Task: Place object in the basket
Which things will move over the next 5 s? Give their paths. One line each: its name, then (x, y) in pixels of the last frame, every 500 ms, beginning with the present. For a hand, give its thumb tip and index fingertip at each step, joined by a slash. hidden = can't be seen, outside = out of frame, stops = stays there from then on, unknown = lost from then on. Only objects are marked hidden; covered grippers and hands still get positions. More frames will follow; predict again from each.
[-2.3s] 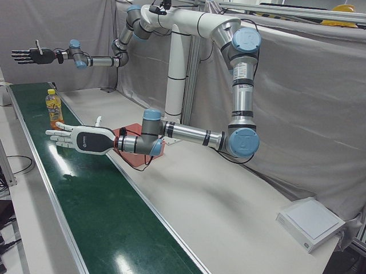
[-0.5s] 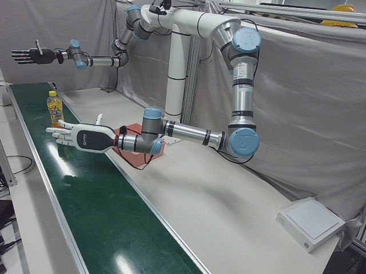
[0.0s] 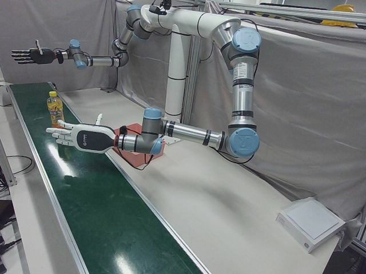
yellow-capped tea bottle: (57, 114) (57, 114) (57, 115) (58, 115) (58, 116) (59, 117) (59, 117) (60, 118) (60, 119) (61, 119) (63, 119)
right robot hand: (101, 114)/(58, 121) (102, 113)/(57, 120) (101, 112)/(57, 119) (99, 111)/(54, 118) (96, 110)/(51, 117) (93, 109)/(47, 116) (89, 109)/(44, 116) (84, 110)/(41, 117) (82, 110)/(41, 117) (79, 110)/(43, 115) (76, 108)/(50, 110)

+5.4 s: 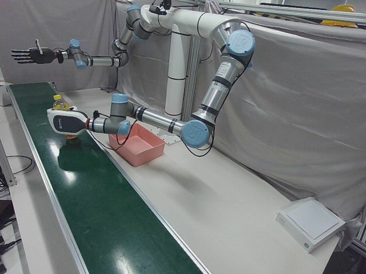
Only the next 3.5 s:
yellow-capped tea bottle: (65, 119) (73, 114) (83, 110) (97, 107) (110, 104) (117, 111) (121, 125) (124, 139)
right robot hand: (73, 107)/(55, 107) (81, 103)/(64, 103) (90, 100)/(75, 99) (103, 97)/(88, 97) (116, 94)/(102, 95) (123, 91)/(106, 94) (126, 87)/(105, 94) (128, 84)/(103, 94)

